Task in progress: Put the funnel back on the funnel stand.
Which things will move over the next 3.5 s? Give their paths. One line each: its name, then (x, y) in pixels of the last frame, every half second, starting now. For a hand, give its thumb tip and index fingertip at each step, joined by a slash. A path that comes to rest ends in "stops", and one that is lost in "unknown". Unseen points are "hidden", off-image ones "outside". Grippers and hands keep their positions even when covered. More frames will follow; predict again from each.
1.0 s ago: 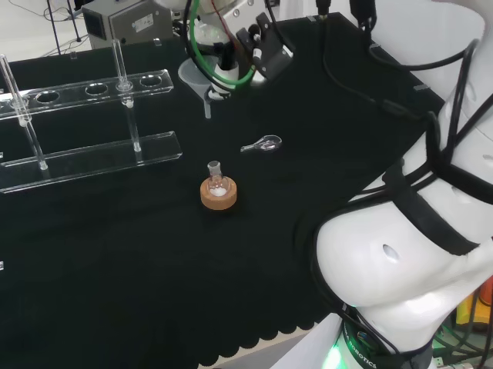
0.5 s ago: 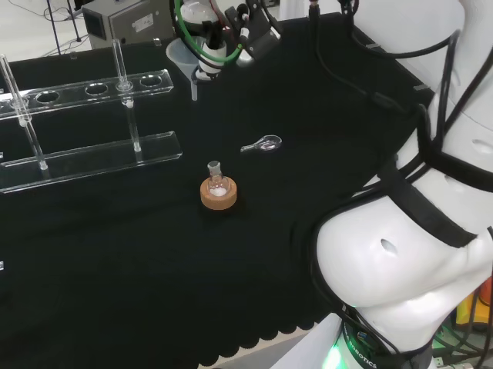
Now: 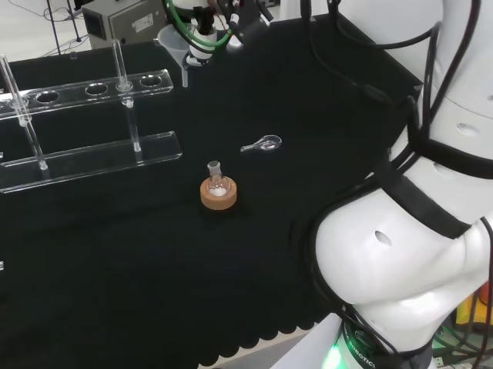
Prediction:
translucent plastic funnel: (180, 48) (164, 44) (149, 41) (145, 46) (148, 55) (149, 65) (149, 75) (149, 75)
robot hand: (191, 62)/(195, 39) (176, 58)/(180, 36) (161, 54)/(165, 33) (157, 58)/(161, 37) (158, 67)/(163, 46) (158, 73)/(166, 51) (156, 76)/(169, 54) (163, 77)/(176, 52)

